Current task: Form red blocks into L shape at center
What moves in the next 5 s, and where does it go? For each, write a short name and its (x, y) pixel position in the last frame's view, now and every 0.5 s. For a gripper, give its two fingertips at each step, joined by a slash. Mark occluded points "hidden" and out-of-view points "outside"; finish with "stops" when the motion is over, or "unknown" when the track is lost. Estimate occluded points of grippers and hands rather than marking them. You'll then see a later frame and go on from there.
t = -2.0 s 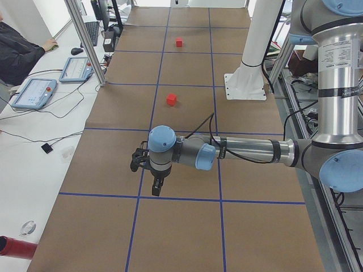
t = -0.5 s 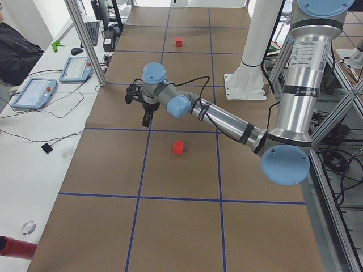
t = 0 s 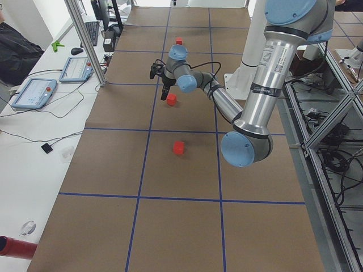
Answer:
red cube: (171, 100) (171, 100) (171, 100) (171, 100) (170, 94) (168, 88) (167, 85) stops
robot's left gripper: (162, 100)/(165, 88) (169, 94)/(172, 84) (168, 99)/(171, 89) (169, 102)/(172, 92) (171, 103)/(173, 94) (168, 96)/(170, 90) (165, 81)/(165, 76) (163, 80)/(163, 75) (165, 84)/(165, 79) (166, 85)/(166, 79) (161, 78)/(162, 69)

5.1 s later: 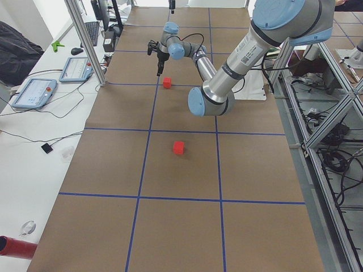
red cube: hidden hidden hidden (179, 42) (178, 42) (179, 47) (179, 55) (180, 63) hidden hidden hidden
robot's left gripper: (158, 76)/(159, 67) (152, 81)/(154, 71) (151, 85)/(153, 75) (151, 87)/(153, 77) (151, 87)/(153, 77) (152, 91)/(154, 81) (149, 102)/(152, 92) (146, 113)/(151, 103) (145, 119)/(150, 108) stops
robot's right gripper: (173, 13)/(171, 9) (175, 29)/(174, 24) (178, 37)/(176, 32) (181, 43)/(179, 37) (181, 44)/(180, 40) (179, 43)/(178, 40) (177, 49)/(176, 46) (183, 66)/(182, 62) (181, 81)/(181, 77) (179, 84)/(179, 80) (177, 85)/(178, 80)

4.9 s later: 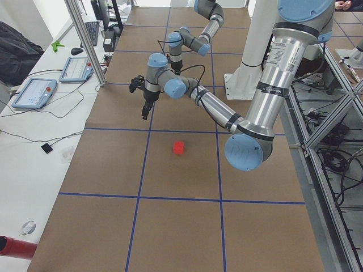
red cube: (179, 147) (179, 147) (179, 147) (179, 147) (179, 147) (179, 147) (179, 147) (179, 147) (179, 147) (179, 147) (179, 139)
robot's left gripper: (145, 119)/(150, 108) (145, 119)/(150, 108) (145, 120)/(150, 109) (145, 120)/(150, 109) (145, 120)/(150, 110) (150, 138)/(155, 126) (156, 153)/(160, 139) (164, 152)/(166, 138) (169, 151)/(172, 138) (172, 153)/(175, 140) (173, 152)/(175, 144)
robot's right gripper: (178, 85)/(178, 80) (176, 85)/(177, 80) (176, 85)/(176, 80) (175, 85)/(176, 80) (175, 86)/(176, 77) (174, 81)/(175, 74) (172, 70)/(173, 63) (170, 66)/(172, 60) stops

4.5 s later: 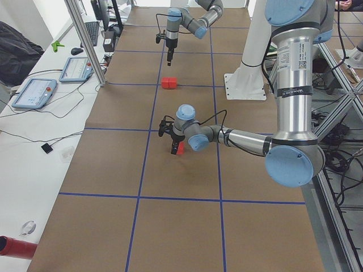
red cube: (179, 147) (179, 140) (179, 133) (178, 126) (170, 115) (162, 105) (156, 95) (156, 91) (158, 90) (159, 88) (161, 87)
robot's left gripper: (172, 153)/(175, 140) (173, 152)/(175, 144) (174, 145)/(175, 138) (173, 129)/(173, 122) (165, 119)/(160, 113) (164, 109)/(157, 105) (158, 98)/(151, 97) (163, 95)/(156, 95) (164, 91)/(157, 91) (164, 91)/(156, 92) (166, 88)/(159, 89)
robot's right gripper: (169, 66)/(171, 59) (169, 66)/(171, 60) (169, 66)/(171, 60) (168, 64)/(169, 58) (165, 58)/(165, 51) stops

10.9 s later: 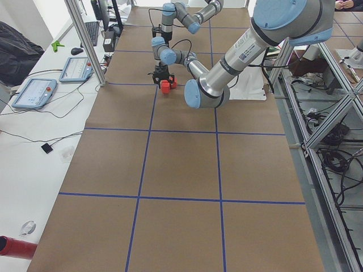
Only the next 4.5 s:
robot's left gripper: (171, 88)/(161, 88) (172, 88)/(160, 88) (172, 88)/(160, 88) (172, 88)/(161, 89) (170, 89)/(163, 89) (170, 89)/(163, 89) (170, 88)/(163, 89) (170, 88)/(162, 88) (172, 87)/(159, 88) (163, 88)/(150, 87)

